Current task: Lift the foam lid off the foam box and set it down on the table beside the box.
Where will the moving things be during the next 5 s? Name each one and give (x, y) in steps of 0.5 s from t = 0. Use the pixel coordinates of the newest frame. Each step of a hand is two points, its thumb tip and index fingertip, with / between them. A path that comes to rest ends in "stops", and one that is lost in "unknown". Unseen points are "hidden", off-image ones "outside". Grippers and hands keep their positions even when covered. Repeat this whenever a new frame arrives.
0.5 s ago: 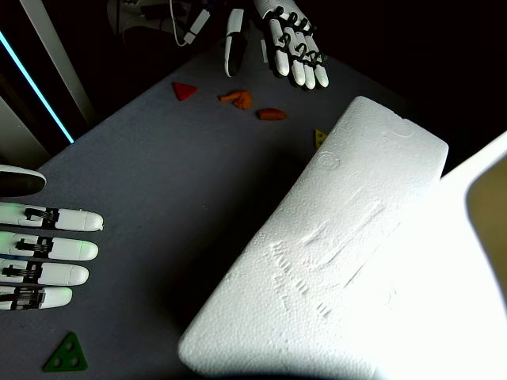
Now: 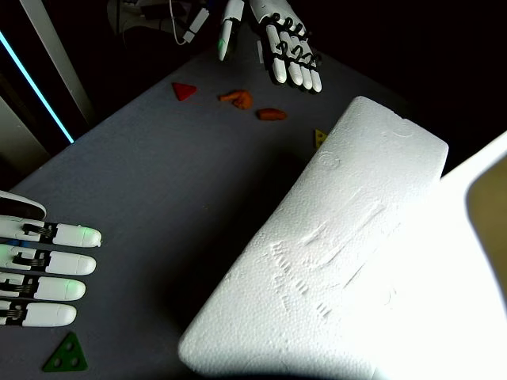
left robot hand: (45, 213)/(101, 238) (60, 237)/(111, 282) (74, 261)/(121, 325) (93, 284)/(140, 363) (125, 303)/(170, 378) (155, 319)/(189, 378) (166, 328)/(199, 378) (178, 321)/(210, 378) (190, 315)/(221, 378) (198, 308)/(230, 378) (203, 302)/(238, 378)
right robot hand: (221, 60)/(281, 82) (244, 66)/(322, 77) (268, 71)/(362, 71) (290, 75)/(396, 65) (304, 85)/(410, 72) (311, 103)/(412, 97) (318, 113)/(414, 108) (321, 121)/(414, 115) (324, 130)/(414, 122) (326, 134)/(412, 124) (327, 135)/(409, 123)

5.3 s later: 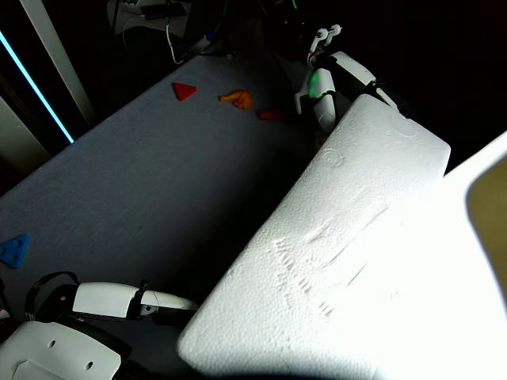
white foam lid: (333, 253) (337, 241) (331, 226) (305, 205) (266, 184) (236, 171) (208, 166) (184, 178) (178, 189) (184, 202) (195, 212)
left robot hand: (201, 310)/(234, 378) (199, 293)/(231, 378) (184, 274)/(223, 378) (148, 243)/(206, 353) (100, 220)/(159, 320) (70, 199)/(121, 285) (48, 191)/(94, 266) (34, 202)/(74, 272) (36, 213)/(76, 282) (46, 224)/(88, 288) (56, 232)/(98, 298)
right robot hand: (329, 131)/(407, 120) (334, 117)/(413, 97) (335, 103)/(413, 79) (323, 80)/(400, 53) (304, 54)/(382, 31) (285, 41)/(363, 23) (263, 41)/(339, 31) (237, 56)/(308, 53) (228, 68)/(296, 69) (225, 79)/(289, 87) (225, 88)/(288, 105)

